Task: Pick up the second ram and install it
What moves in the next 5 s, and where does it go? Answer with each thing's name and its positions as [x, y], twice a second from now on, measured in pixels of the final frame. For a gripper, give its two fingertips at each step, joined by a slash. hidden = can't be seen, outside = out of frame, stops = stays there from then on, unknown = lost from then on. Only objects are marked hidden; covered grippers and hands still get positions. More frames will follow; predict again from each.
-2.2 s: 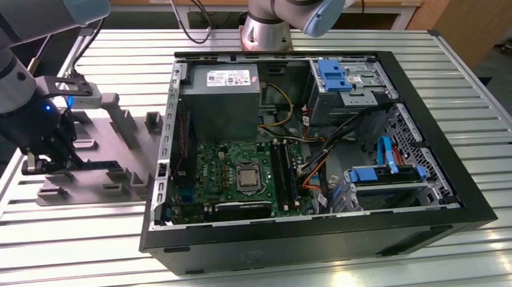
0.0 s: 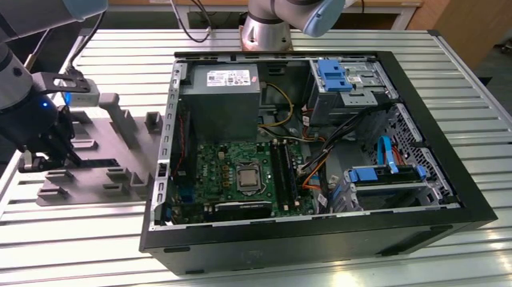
RAM stick: [79, 164] [79, 163] [78, 162] [77, 162] [76, 161] [75, 160] [75, 159] stops

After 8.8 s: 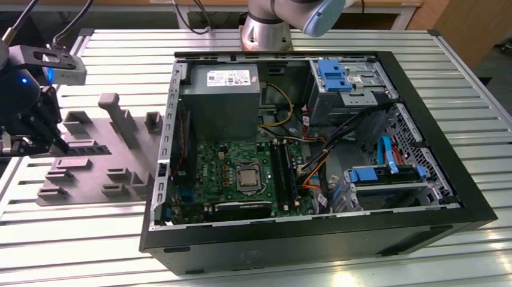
gripper: [65, 155]/[64, 157] [64, 154]/[64, 156] [64, 154]/[63, 156] [63, 153]/[63, 155] [63, 153]/[62, 155] [62, 152]/[61, 154] [62, 152]/[61, 153] [61, 151]/[60, 153] [60, 150]/[59, 152] [59, 149]/[58, 151] [57, 147]/[56, 149]

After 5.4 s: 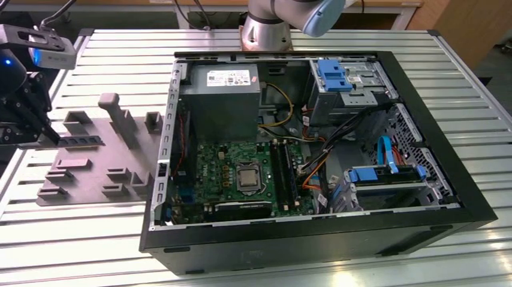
RAM stick: [61, 143] [60, 141] [59, 140] [58, 139] [57, 137] [55, 136] [54, 135] [53, 133] [51, 131] stops
gripper: [56, 146]/[55, 148] [54, 144]/[53, 146] [52, 142]/[51, 144] [52, 142]/[51, 144] [52, 142]/[51, 144] [50, 140]/[50, 142] [49, 138]/[48, 140] [47, 137]/[47, 139] [46, 135]/[45, 137] [44, 133]/[43, 135] [43, 132]/[42, 134]

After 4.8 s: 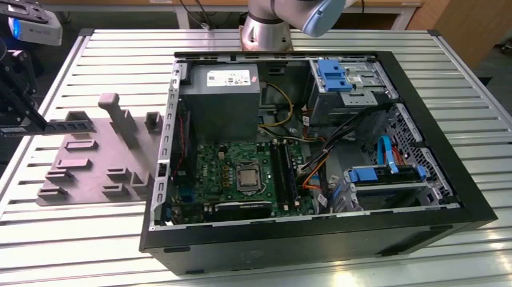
RAM stick: [49, 128] [48, 127] [47, 126] [47, 125] [46, 124] [44, 123] [43, 122] [42, 121] stops
gripper: [44, 133]/[43, 135] [42, 131]/[42, 133] [41, 130]/[40, 132] [40, 129]/[40, 131] [40, 128]/[39, 130] [39, 127]/[38, 129] [38, 126]/[37, 128] [37, 125]/[36, 127] stops

